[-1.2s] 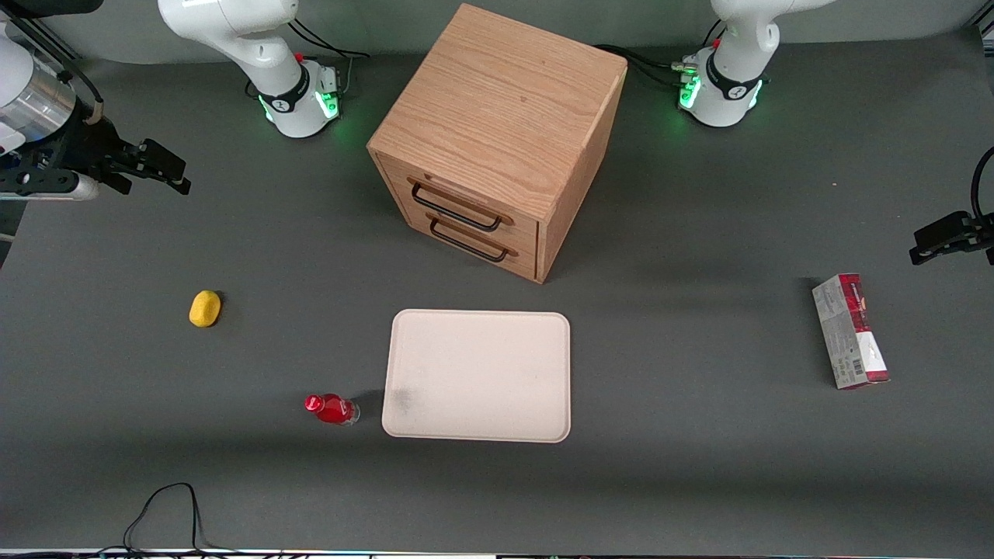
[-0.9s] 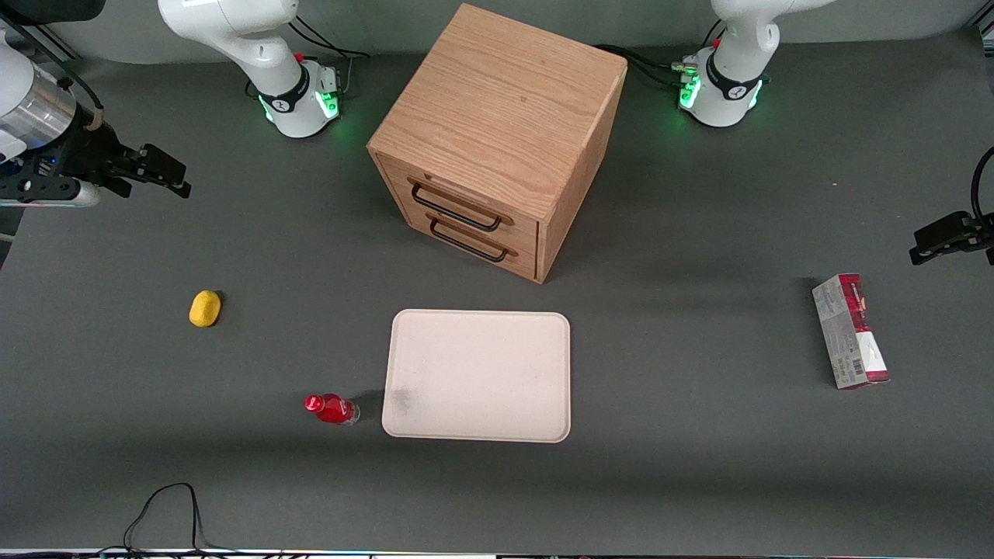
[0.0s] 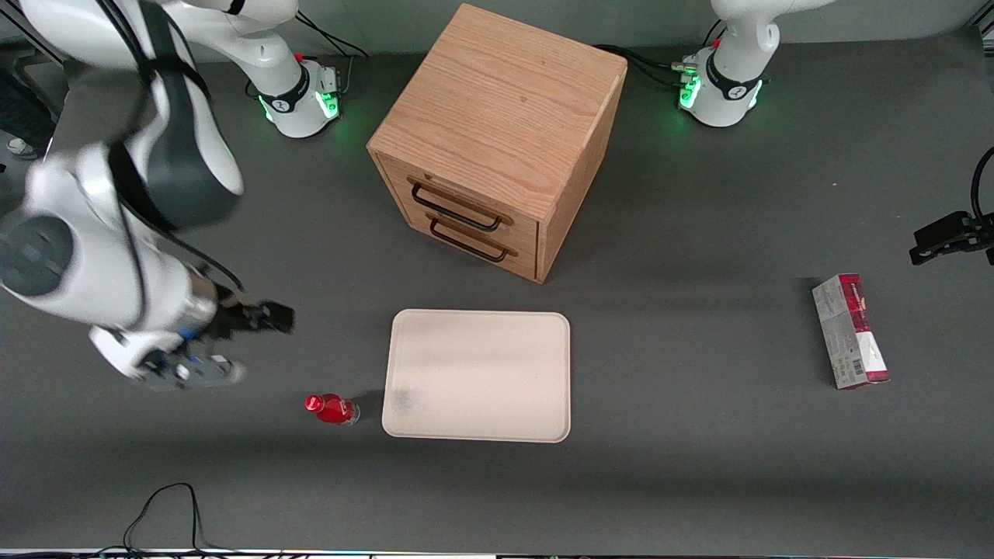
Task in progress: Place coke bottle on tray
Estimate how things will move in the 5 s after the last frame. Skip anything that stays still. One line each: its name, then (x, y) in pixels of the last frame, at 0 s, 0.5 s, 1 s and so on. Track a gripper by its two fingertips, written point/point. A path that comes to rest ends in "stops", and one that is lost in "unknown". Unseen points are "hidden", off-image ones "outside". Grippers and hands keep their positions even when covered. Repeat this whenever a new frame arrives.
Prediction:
red coke bottle: (332, 408) (332, 408) (332, 408) (332, 408) (331, 400) (328, 387) (325, 374) (401, 396) (406, 397) stops
gripper: (236, 337)/(291, 331) (300, 397)/(348, 391) (294, 407)/(342, 400) (305, 412)/(333, 409) (312, 412)/(329, 410) (286, 400)/(305, 398) (295, 370)/(316, 366) (378, 394)/(397, 389) (384, 399)/(402, 395) (374, 407)/(414, 399) (304, 383)/(360, 374)

